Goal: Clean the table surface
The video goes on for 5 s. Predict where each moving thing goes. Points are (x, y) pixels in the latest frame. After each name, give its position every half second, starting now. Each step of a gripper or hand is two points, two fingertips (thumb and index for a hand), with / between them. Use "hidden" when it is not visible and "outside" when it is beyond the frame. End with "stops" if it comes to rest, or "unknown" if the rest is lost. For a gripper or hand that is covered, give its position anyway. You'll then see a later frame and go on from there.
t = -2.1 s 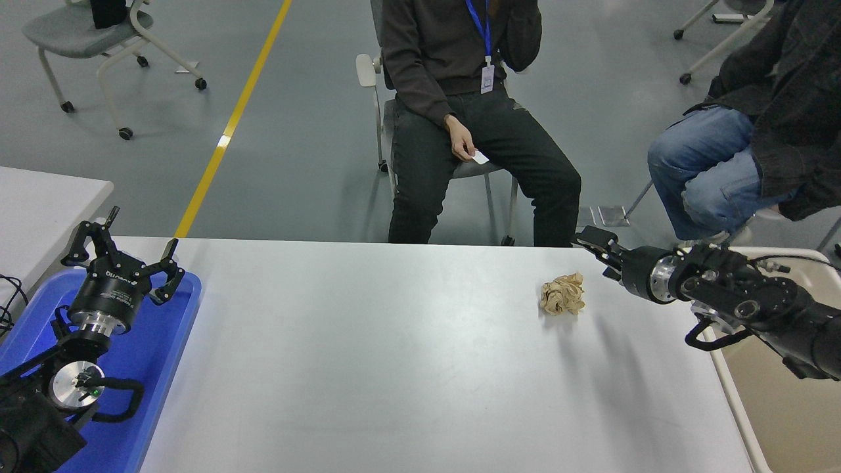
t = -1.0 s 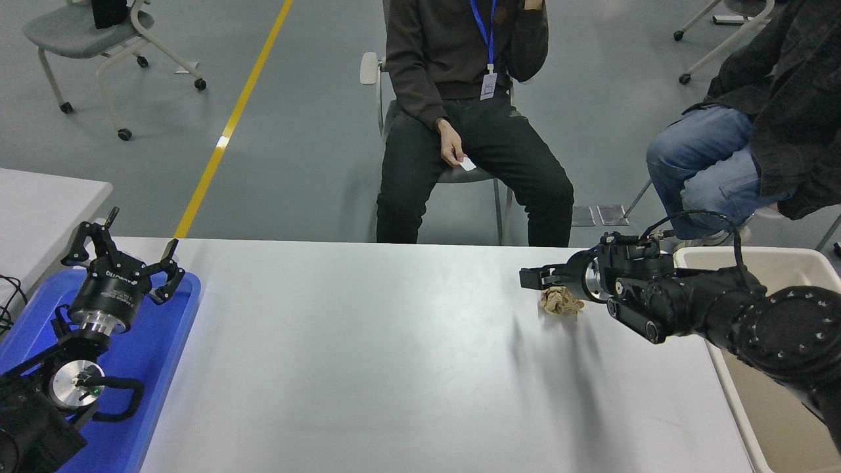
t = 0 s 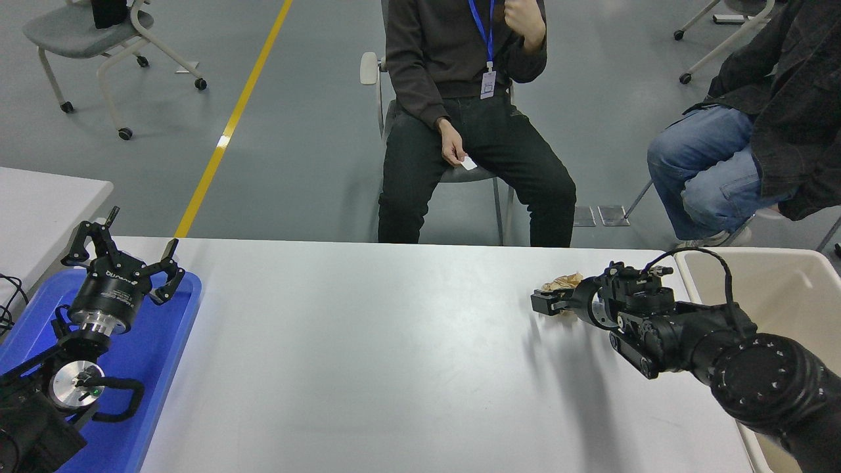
crumpled brown paper ball: (564, 293) (571, 289) (577, 286) (577, 286) (575, 285) (564, 268) (551, 238) (543, 214) (526, 215) (550, 214) (607, 208)
small white paper slip: (468, 163) (469, 163) (470, 163) (470, 163) (470, 163) (470, 163) (470, 163) (470, 163) (472, 158) (486, 151) (494, 149)
human hand on the left: (464, 156)/(459, 166) (464, 157)/(460, 167) (464, 158)/(462, 168) (466, 158)/(463, 168) (467, 158)/(464, 167) (467, 158)/(464, 167) (467, 158)/(464, 167) (467, 158)/(464, 167) (466, 154)/(463, 163) (477, 147)/(473, 158) (483, 145)/(478, 154)
human hand on the right: (509, 7)/(506, 16) (485, 99)/(486, 110) (472, 153)/(475, 165) (472, 154)/(476, 165) (473, 154)/(476, 164) (472, 154)/(476, 164) (472, 154)/(476, 164) (471, 154)/(475, 164) (470, 150)/(471, 161) (481, 148)/(479, 159) (489, 145)/(485, 155)
robot's right gripper: (533, 297)/(575, 287) (555, 292)/(598, 283) (557, 298)/(601, 290) (558, 300)/(587, 295) (569, 310)/(569, 310) (552, 290)/(552, 290) (536, 259)/(536, 259) (527, 228)/(527, 228) (500, 238)/(500, 238) (533, 232)/(533, 232) (587, 215)/(587, 215)

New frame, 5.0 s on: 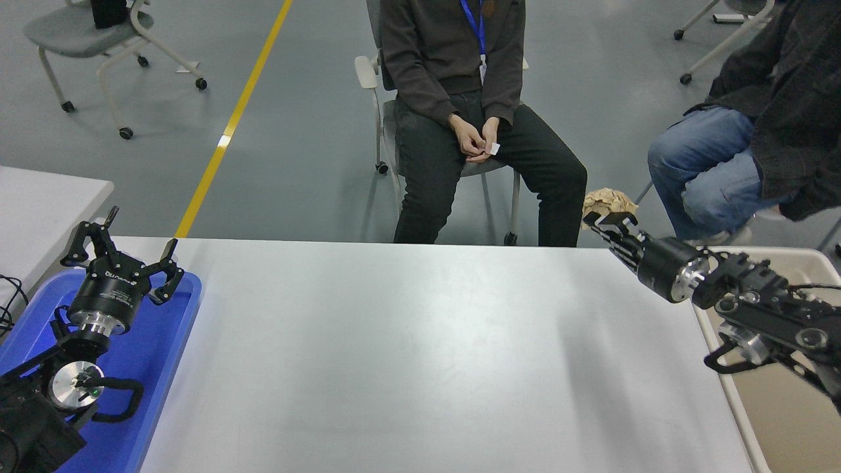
crumpled brown paper ball: (608, 208) (667, 216) (723, 226) (768, 251) (813, 320) (822, 349) (820, 355) hidden hidden hidden hidden
small white paper slip: (494, 148) (480, 154) (469, 158) (475, 159) (484, 158) (478, 162) (485, 185) (490, 183) (485, 180) (489, 178) (484, 172)
human hand on the left: (484, 145)/(478, 154) (473, 151)/(468, 160) (465, 157)/(460, 166) (472, 157)/(466, 166) (487, 155)/(480, 163) (482, 159)/(476, 167) (484, 182)/(478, 191) (485, 178)/(480, 187) (479, 176)/(474, 185) (484, 174)/(479, 183) (476, 168)/(471, 177)
human hand on the right: (489, 145)/(485, 155) (481, 151)/(478, 162) (475, 157)/(473, 167) (483, 157)/(482, 166) (495, 155)/(496, 164) (490, 159)/(492, 168) (491, 182)/(494, 191) (498, 179)/(499, 188) (491, 177)/(494, 186) (495, 175)/(498, 184) (492, 168)/(496, 177)
robot's right gripper: (588, 214)/(588, 214) (651, 213)/(651, 213) (700, 227)/(700, 227) (749, 248)/(749, 248) (787, 318)/(787, 318) (808, 350)/(808, 350) (798, 343)/(801, 356) (800, 323)/(813, 371) (818, 300)/(822, 348) (793, 256)/(769, 301) (753, 210)/(708, 248)

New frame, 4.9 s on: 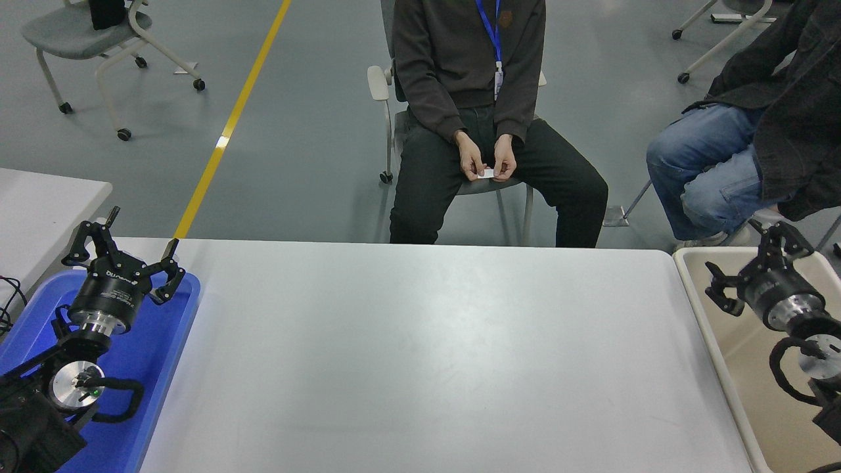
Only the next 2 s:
small white paper slip: (488, 173) (464, 164) (440, 151) (425, 137) (439, 145)
human hand on the left: (480, 169)/(474, 179) (458, 160)/(451, 169) (432, 146)/(427, 155) (418, 134)/(417, 143) (432, 142)/(428, 151)
human hand on the right: (495, 169)/(499, 179) (474, 161)/(476, 170) (449, 148)/(450, 159) (431, 137)/(433, 147) (445, 145)/(447, 155)
robot's right gripper: (755, 220)/(713, 259) (728, 195)/(670, 220) (698, 205)/(641, 226) (740, 204)/(679, 225) (726, 208)/(665, 228)

